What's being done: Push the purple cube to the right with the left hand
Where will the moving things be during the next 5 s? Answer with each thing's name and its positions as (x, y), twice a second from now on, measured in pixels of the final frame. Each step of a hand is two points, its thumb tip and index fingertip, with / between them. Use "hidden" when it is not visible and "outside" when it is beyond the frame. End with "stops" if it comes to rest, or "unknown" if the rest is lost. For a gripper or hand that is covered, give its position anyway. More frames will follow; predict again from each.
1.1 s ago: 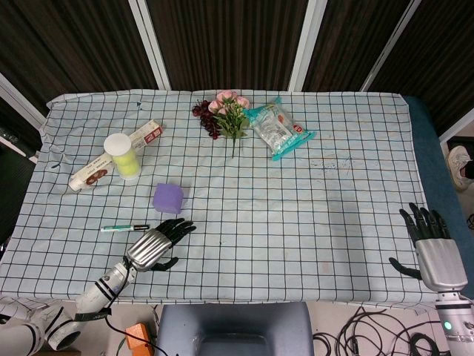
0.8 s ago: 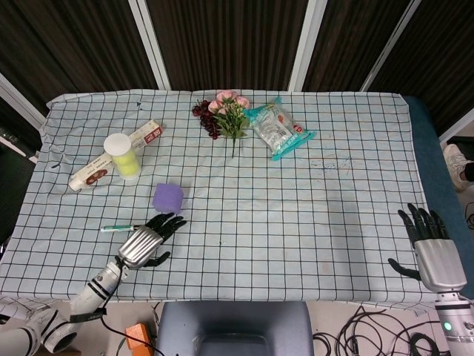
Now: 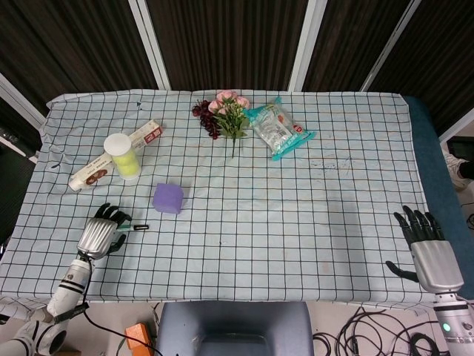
purple cube: (168, 198) (168, 198) (168, 198) (168, 198) (168, 198) (170, 198) (179, 199) (198, 203) (216, 207) (224, 210) (224, 210)
green and white marker with black cap: (124, 228) (124, 228) (124, 228) (109, 212) (101, 188) (114, 190) (143, 195) (163, 199) (179, 205) (176, 204) (146, 213)
left robot hand: (124, 235)/(132, 220) (124, 233)/(130, 221) (124, 231)/(127, 222) (110, 217)/(112, 208) (100, 192)/(102, 184) (114, 193)/(118, 185) (144, 199)/(147, 191) (162, 202)/(167, 194) (179, 208)/(184, 200) (175, 208)/(181, 200) (145, 217)/(149, 209)

